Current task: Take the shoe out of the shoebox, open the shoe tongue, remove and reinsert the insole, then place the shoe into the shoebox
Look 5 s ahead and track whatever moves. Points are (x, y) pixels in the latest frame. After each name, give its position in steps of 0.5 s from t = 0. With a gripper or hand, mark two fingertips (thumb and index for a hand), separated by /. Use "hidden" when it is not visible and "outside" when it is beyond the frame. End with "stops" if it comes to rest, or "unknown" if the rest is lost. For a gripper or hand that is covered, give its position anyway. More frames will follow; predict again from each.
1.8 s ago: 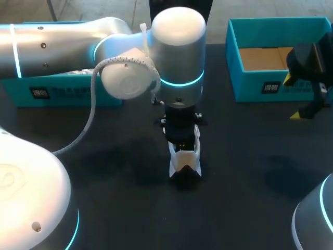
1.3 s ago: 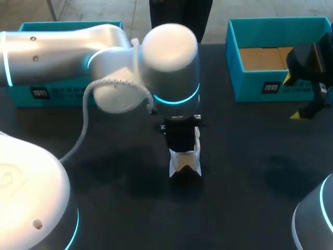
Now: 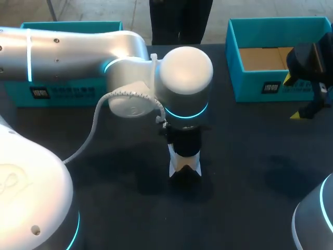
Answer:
hand on the right: outside outside outside outside outside (195, 81)/(208, 90) (163, 86)/(177, 91) outside outside outside outside
robot's left gripper: (190, 141)/(175, 143) (195, 135)/(168, 140) (194, 131)/(167, 135) (193, 126)/(165, 130) (192, 118)/(167, 121) (184, 112)/(169, 114) (185, 119)/(172, 120) (186, 120)/(173, 122) (187, 127)/(179, 128) (184, 129)/(175, 130) (180, 123)/(169, 127)

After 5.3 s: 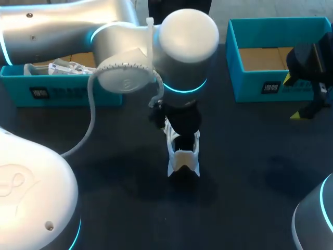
beige and white sneaker: (182, 135) (182, 135) (182, 135) (182, 135) (182, 135) (182, 135) (182, 135) (181, 131) (178, 113) (175, 95) (170, 84)
hand on the left: outside outside outside outside outside (83, 96)/(95, 134) (70, 104)/(76, 140) (7, 104)/(2, 121) outside outside outside
hand on the right: outside outside outside outside (79, 34)/(93, 30) (78, 52)/(92, 51) (72, 50)/(86, 48) (44, 39)/(59, 37) outside outside outside
bystander's hand: outside outside outside outside (113, 15)/(106, 22) (118, 14)/(113, 21) (110, 14)/(106, 21) (111, 14)/(108, 20) outside outside outside
robot's left gripper: (180, 119)/(163, 127) (184, 115)/(160, 130) (175, 120)/(160, 144) (176, 128)/(176, 156) (178, 139)/(182, 167) (180, 146)/(183, 172) (183, 152)/(186, 177) (183, 161)/(184, 174) (183, 162)/(183, 166) (174, 136)/(174, 140) (168, 114)/(167, 118)

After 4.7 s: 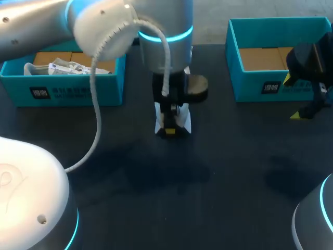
beige and white sneaker: (173, 87) (167, 81) (161, 74) (156, 68) (119, 58) (83, 49) (61, 40) (47, 29) (31, 21) (22, 16) (23, 14)
bystander's hand: outside outside outside (107, 12)/(102, 18) (110, 12)/(105, 19) (111, 14)/(106, 20) (108, 11)/(105, 17) (103, 5)/(100, 11) (117, 0)/(112, 3) outside outside
robot's left gripper: (171, 128)/(170, 132) (166, 111)/(166, 115) (166, 112)/(165, 117) (140, 99)/(138, 102) (99, 86)/(96, 89) (58, 76)/(55, 79) (39, 64)/(36, 67) (28, 54)/(26, 56) (16, 43)/(14, 46) (8, 37)/(6, 39) (8, 34)/(7, 37)

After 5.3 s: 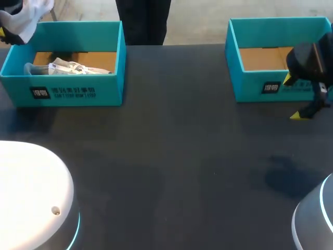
beige and white sneaker: (24, 12) (35, 11) (42, 10) (43, 17) (48, 29) (53, 37) (57, 42) (59, 45) (61, 41) (62, 37) (64, 35)
robot's left gripper: (3, 32)/(0, 34) outside outside outside (5, 31)/(0, 31) (12, 39)/(7, 38) (16, 44)/(12, 44) (18, 46)/(14, 45) (17, 41)/(13, 40) (21, 38)/(16, 38) (25, 35)/(20, 34)

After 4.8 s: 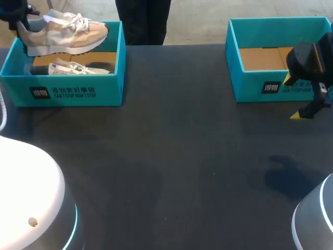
beige and white sneaker: (63, 34) (66, 36) (69, 37) (71, 40) (74, 45) (76, 50) (78, 52) stops
robot's left gripper: (23, 36)/(19, 36) (28, 33)/(24, 33) (30, 35)/(26, 34) (33, 40)/(29, 39) (36, 45)/(32, 45) (41, 51)/(37, 51) (43, 53)/(39, 53) (51, 52)/(34, 50) (52, 42)/(28, 40) (39, 40)/(14, 39) (29, 53)/(3, 53)

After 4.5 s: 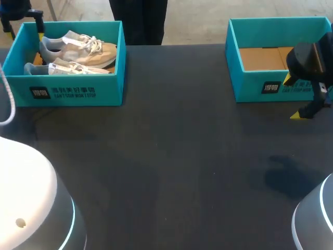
white sneaker with black N logo: (68, 77) (68, 77) (68, 77) (68, 77) (68, 77) (68, 75) (66, 71) (62, 55) (58, 42) (62, 39) (71, 44)
bystander's hand: outside outside outside (124, 12)/(121, 19) (119, 14)/(115, 20) (115, 15)/(111, 20) (111, 15)/(107, 20) (110, 14)/(107, 20) (110, 14)/(106, 20) (110, 14)/(107, 20) (114, 15)/(110, 21)
robot's left gripper: (39, 40)/(14, 39) (29, 53)/(3, 53) (31, 62)/(10, 61) (33, 68)/(17, 67) (34, 75)/(21, 74) (30, 75)/(25, 75) (27, 71)/(24, 71) (17, 51)/(14, 51) (13, 37)/(10, 37) (13, 32)/(9, 31) (25, 43)/(22, 43)

